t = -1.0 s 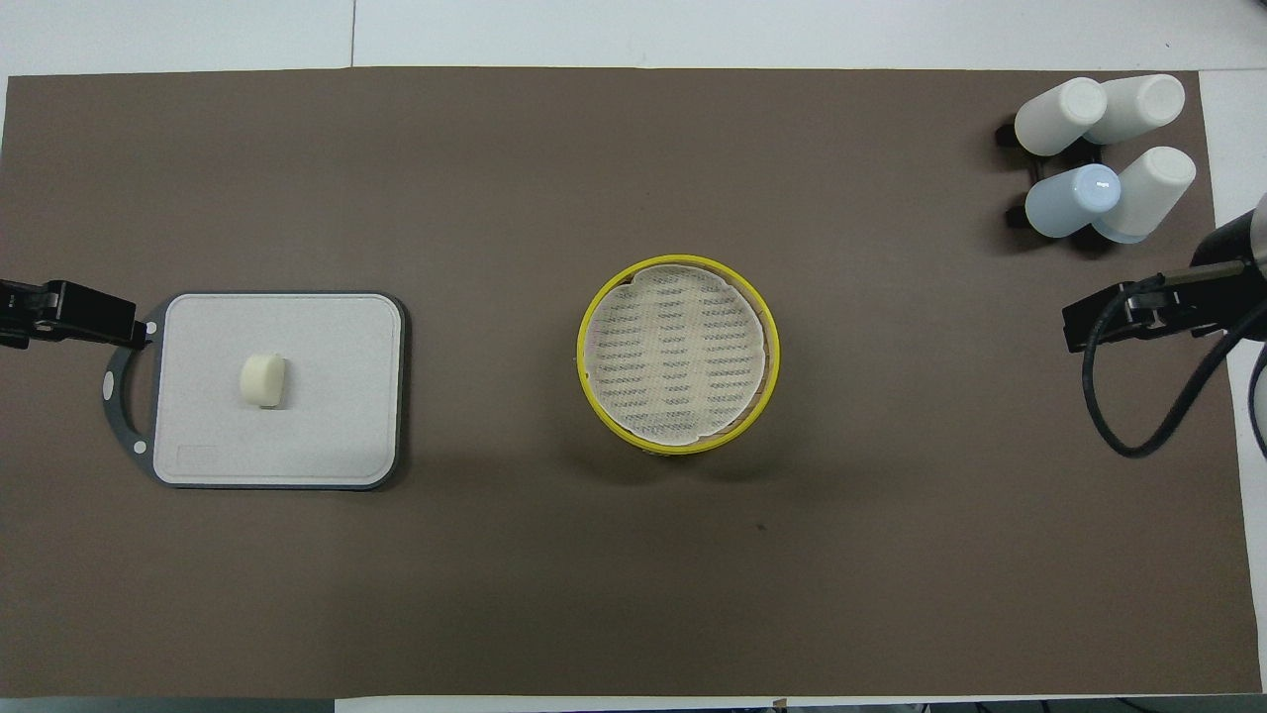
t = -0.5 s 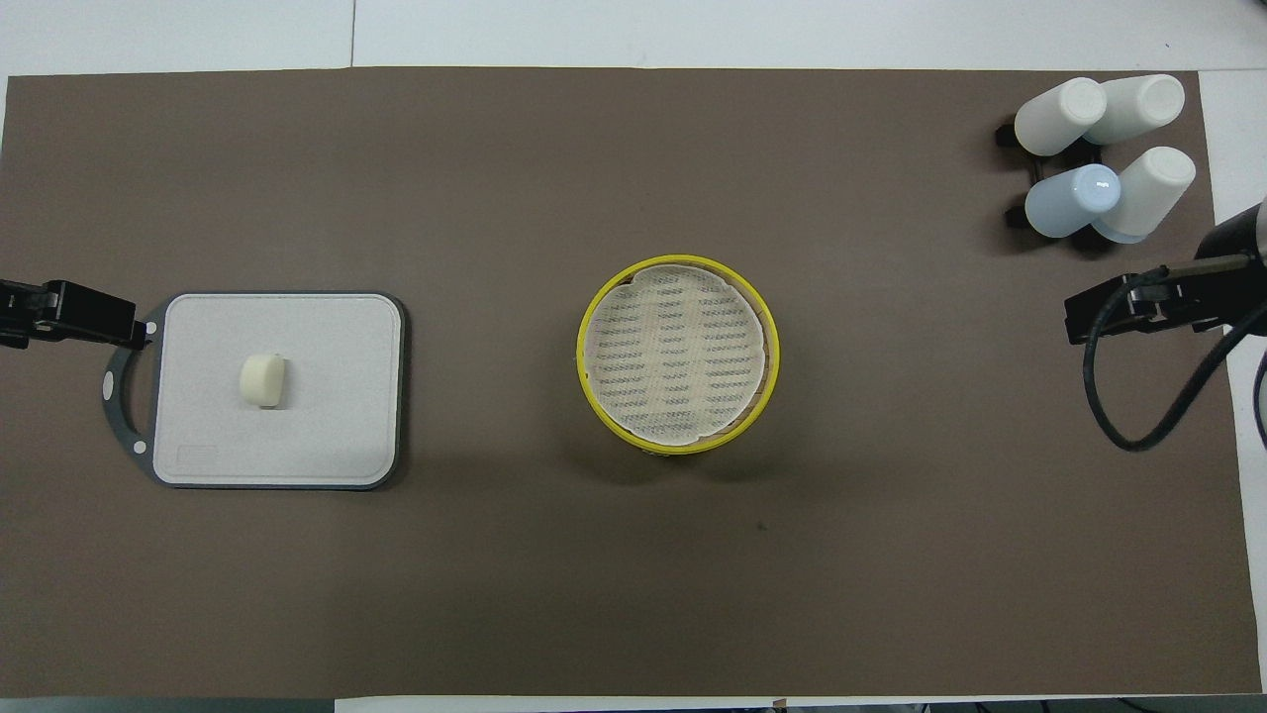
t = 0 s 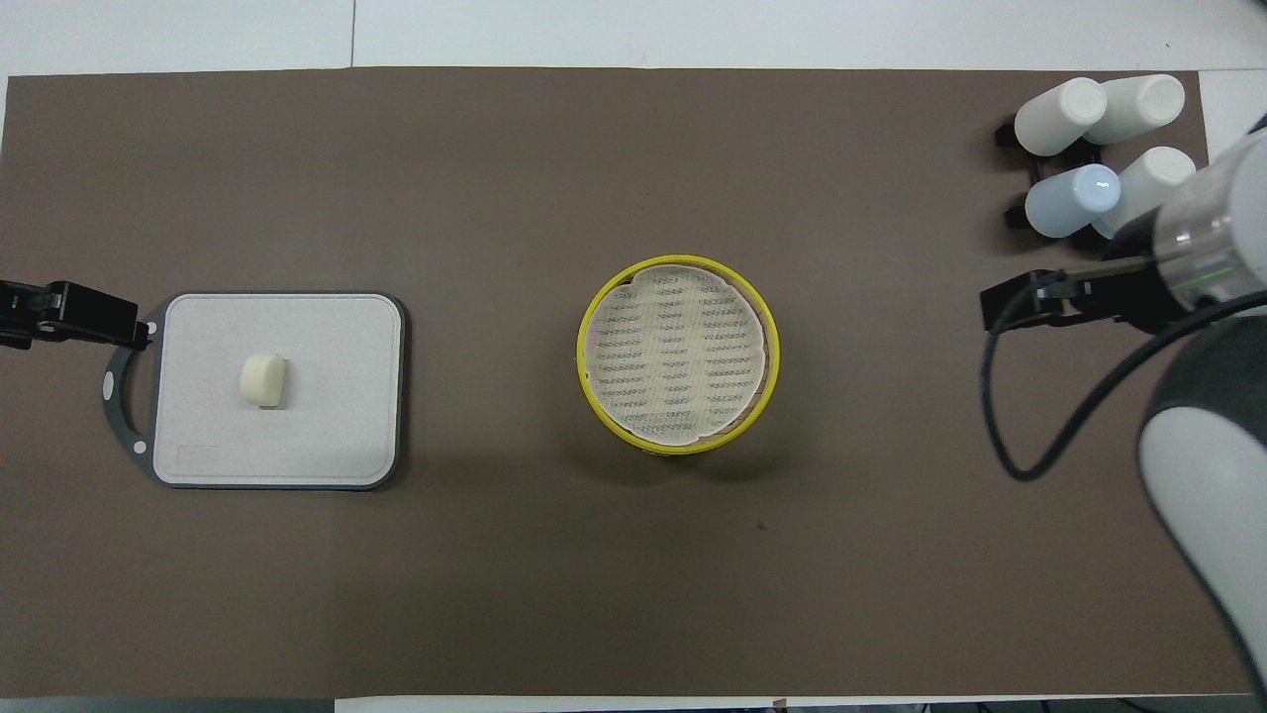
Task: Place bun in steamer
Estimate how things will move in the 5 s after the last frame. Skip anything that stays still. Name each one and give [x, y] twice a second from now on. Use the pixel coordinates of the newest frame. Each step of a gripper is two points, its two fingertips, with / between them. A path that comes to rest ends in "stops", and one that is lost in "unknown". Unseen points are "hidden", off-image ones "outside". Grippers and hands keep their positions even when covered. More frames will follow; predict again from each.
small white bun: [263, 380] [263, 380] [263, 380] [263, 380] [263, 380] [294, 353] [344, 311] hidden hidden [671, 370] [671, 370]
yellow-rimmed woven steamer lid: [677, 353] [677, 353] [677, 353] [677, 353] [678, 352] [681, 351] hidden [1118, 321] [1091, 348] [1086, 335] [952, 339]
robot's left gripper: [134, 335]/[26, 336] [188, 348]/[93, 347] [276, 382]/[203, 376] [292, 381]/[224, 372] [271, 379]/[253, 376] [249, 351]/[235, 351] [468, 306]/[452, 311] [674, 365]/[658, 369] [681, 364]/[656, 370] [653, 335]/[580, 359] [416, 294]/[328, 326]
robot's right gripper: [1103, 309]/[987, 321] [702, 319]/[607, 320] [599, 355]/[517, 358] [601, 359]/[537, 364] [601, 357]/[573, 359] [631, 341]/[624, 341] [868, 305]/[858, 307] [1044, 375]/[1034, 378] [1013, 400]/[1004, 403] [1007, 380]/[999, 384] [817, 365]/[808, 366]

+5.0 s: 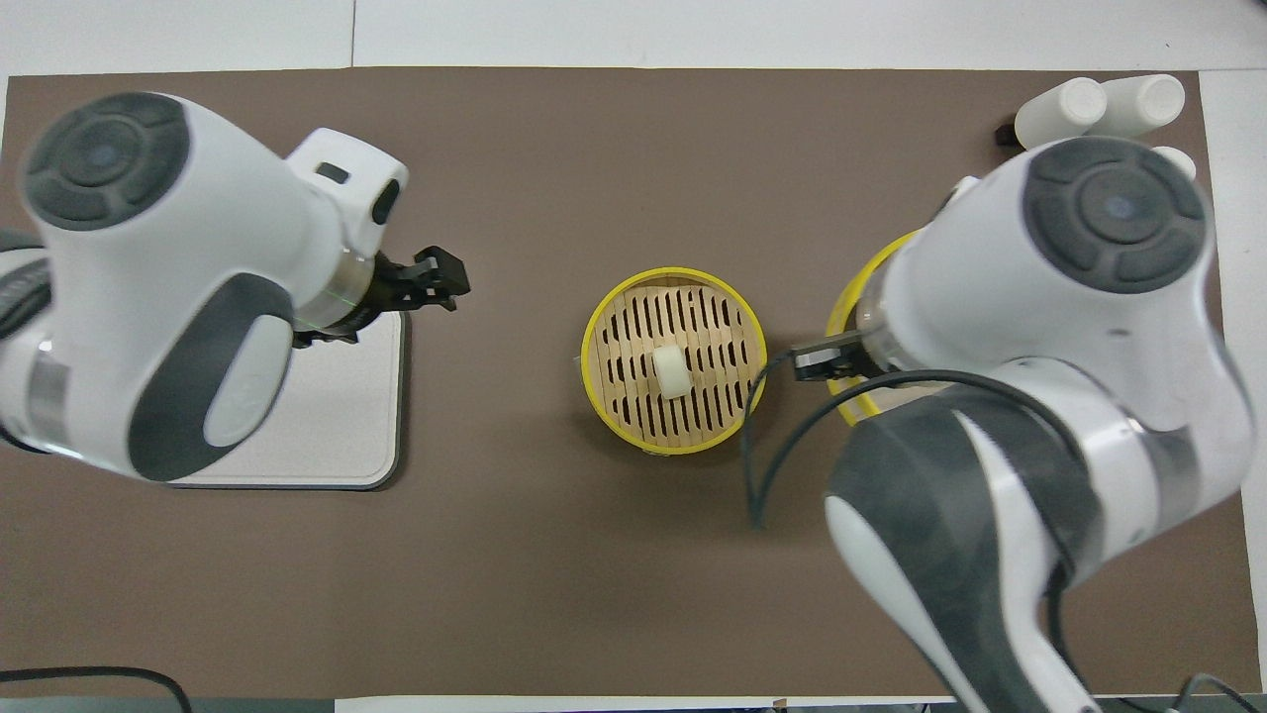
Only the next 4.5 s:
yellow-rimmed woven steamer lid: [952, 339] [761, 331] [706, 340] [672, 354] stops
robot's left gripper: [416, 294]/[328, 326] [213, 325]/[115, 336] [175, 351]/[76, 354] [176, 363]/[75, 364] [171, 358]/[68, 357] stops
robot's right gripper: [817, 365]/[808, 366] [638, 337]/[630, 338] [594, 352]/[586, 353] [563, 365]/[556, 366] [579, 358]/[571, 359] [583, 359]/[570, 360] [626, 344]/[552, 346] [865, 274]/[769, 260] [1127, 332]/[1007, 327] [1153, 342]/[1036, 345]

